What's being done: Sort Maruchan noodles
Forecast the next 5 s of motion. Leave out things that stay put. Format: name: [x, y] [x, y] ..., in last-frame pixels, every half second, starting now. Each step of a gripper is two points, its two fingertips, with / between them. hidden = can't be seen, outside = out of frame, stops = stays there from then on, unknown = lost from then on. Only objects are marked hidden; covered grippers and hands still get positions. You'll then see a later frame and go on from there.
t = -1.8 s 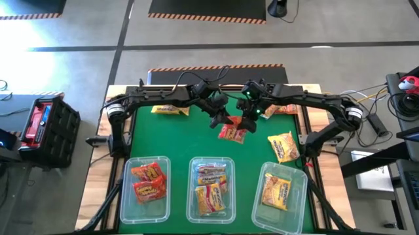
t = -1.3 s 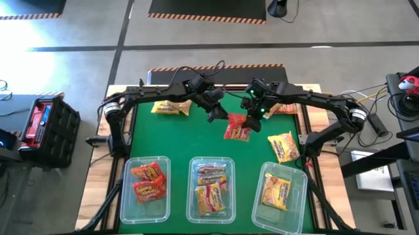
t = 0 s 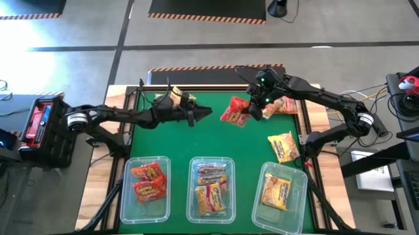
red noodle packet: [237, 112] [234, 112] [230, 113] [227, 113] [227, 114] [227, 114] [227, 113] [228, 114] [229, 114] [230, 115] [227, 121]
robot's left gripper: [212, 109]/[212, 111] [214, 110]/[214, 116] [217, 105]/[218, 113] [223, 111]/[223, 118] [223, 114]/[223, 119] [223, 115]/[222, 122] [222, 117]/[221, 124] [226, 117]/[224, 123] [226, 117]/[225, 121] [226, 117]/[225, 120] [225, 121]/[225, 122]
robot's right gripper: [242, 112]/[243, 109] [239, 113]/[239, 110] [232, 112]/[232, 108] [232, 112]/[231, 108] [232, 111]/[231, 108] [232, 111]/[231, 107] [231, 110]/[231, 107] [231, 110]/[231, 107] [232, 111]/[231, 108] [243, 115]/[243, 110] [253, 116]/[253, 110]

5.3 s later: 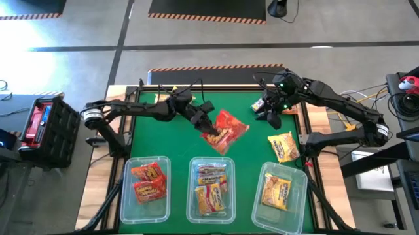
red noodle packet: [225, 132] [189, 154] [154, 177] [144, 190] [147, 199] [148, 203] stops
yellow noodle packet: [284, 147] [284, 147] [284, 147] [284, 147] [284, 147] [284, 147] [284, 147] [284, 147] [284, 147] [282, 147] [270, 143]
robot's left gripper: [220, 137]/[218, 136] [179, 168]/[179, 168] [133, 184]/[136, 187] [137, 189]/[140, 194] [133, 197]/[138, 205] [165, 166]/[172, 170] [189, 120]/[197, 123] [205, 119]/[213, 124] [203, 115]/[210, 120] [199, 112]/[205, 117] [195, 107]/[202, 113]
robot's right gripper: [256, 118]/[256, 113] [255, 119]/[255, 113] [254, 118]/[255, 114] [254, 118]/[255, 114] [255, 119]/[256, 114] [262, 107]/[265, 102] [276, 126]/[280, 122] [286, 146]/[289, 142] [285, 142]/[288, 139] [283, 144]/[286, 141] [265, 137]/[268, 135]

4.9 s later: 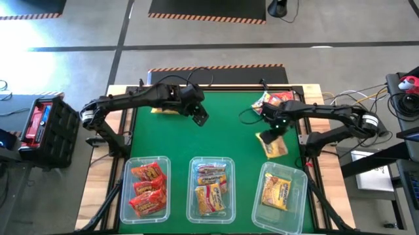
yellow noodle packet: [272, 144] [262, 139] [252, 134] [243, 129] [239, 125] [238, 125] [237, 125] [237, 126] [240, 124] [244, 125] [245, 126]
robot's left gripper: [196, 108]/[202, 114] [195, 105]/[202, 111] [211, 115]/[217, 118] [214, 123]/[220, 124] [219, 126]/[225, 126] [228, 124]/[233, 125] [233, 124]/[239, 126] [234, 126]/[236, 127] [236, 122]/[236, 124] [240, 125]/[239, 127] [241, 123]/[241, 125]
robot's right gripper: [271, 140]/[275, 138] [244, 122]/[246, 120] [254, 128]/[255, 124] [250, 130]/[251, 126] [247, 134]/[248, 130] [244, 132]/[245, 129] [244, 132]/[245, 129] [247, 127]/[248, 124] [257, 118]/[258, 114] [255, 117]/[257, 110] [253, 117]/[254, 110]

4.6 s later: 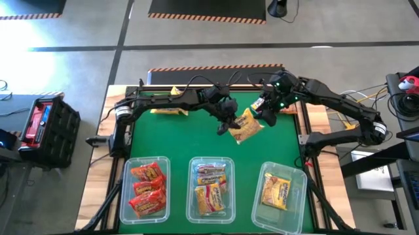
yellow noodle packet: [245, 126] [245, 125] [245, 125] [245, 125] [247, 126] [247, 129] [261, 137] [268, 140] [276, 164] [283, 180] [284, 179]
robot's left gripper: [241, 124]/[240, 127] [241, 123]/[241, 125] [242, 122]/[241, 125] [242, 122]/[242, 125] [242, 122]/[242, 125] [240, 122]/[240, 127] [240, 122]/[239, 128] [235, 126]/[235, 130] [232, 122]/[231, 125] [231, 121]/[230, 124] [234, 117]/[234, 120]
robot's right gripper: [255, 117]/[256, 110] [252, 118]/[253, 111] [246, 122]/[246, 116] [244, 124]/[244, 118] [244, 124]/[244, 121] [246, 126]/[246, 122] [259, 133]/[259, 130] [267, 135]/[267, 132] [271, 157]/[273, 155] [274, 176]/[276, 173] [277, 175]/[278, 170]

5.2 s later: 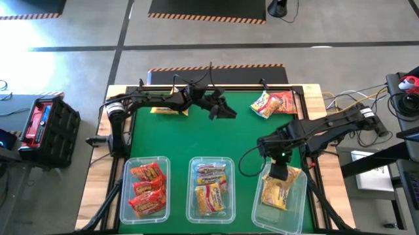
pink and yellow noodle packet: [266, 105] [266, 105] [266, 105] [266, 105] [265, 105] [264, 106] [251, 116] [243, 123] [241, 122] stops
clear plastic container: [280, 198] [276, 190] stops
robot's left gripper: [237, 114]/[236, 117] [238, 116]/[237, 118] [239, 117]/[238, 118] [239, 115]/[237, 117] [235, 100]/[233, 102] [230, 89]/[227, 90] [220, 74]/[216, 77] [220, 86]/[218, 87] [216, 101]/[216, 102] [208, 111]/[210, 113] [212, 111]/[214, 112]
robot's right gripper: [276, 174]/[277, 168] [279, 172]/[280, 165] [276, 153]/[277, 144] [265, 125]/[268, 118] [262, 111]/[268, 107] [261, 113]/[265, 109] [245, 124]/[247, 121] [249, 122]/[252, 119] [248, 122]/[251, 119] [239, 116]/[241, 114] [243, 123]/[246, 121]

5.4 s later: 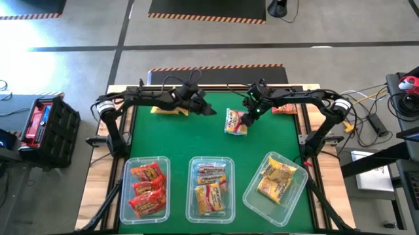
pink and yellow noodle packet: [236, 122] [228, 119] [227, 119] [227, 118] [227, 117] [226, 118] [227, 117] [228, 117] stops
robot's left gripper: [213, 112]/[217, 113] [214, 111]/[218, 111] [212, 119]/[216, 119] [212, 120]/[217, 120] [217, 121]/[222, 121] [214, 121]/[219, 121] [215, 122]/[220, 122] [221, 123]/[225, 123] [226, 124]/[230, 124] stops
robot's right gripper: [242, 126]/[245, 123] [233, 119]/[234, 116] [237, 122]/[239, 119] [235, 125]/[237, 123] [235, 127]/[236, 124] [235, 127]/[237, 124] [236, 128]/[238, 125] [236, 131]/[238, 128] [235, 130]/[236, 127] [236, 126]/[237, 122] [240, 120]/[241, 116]

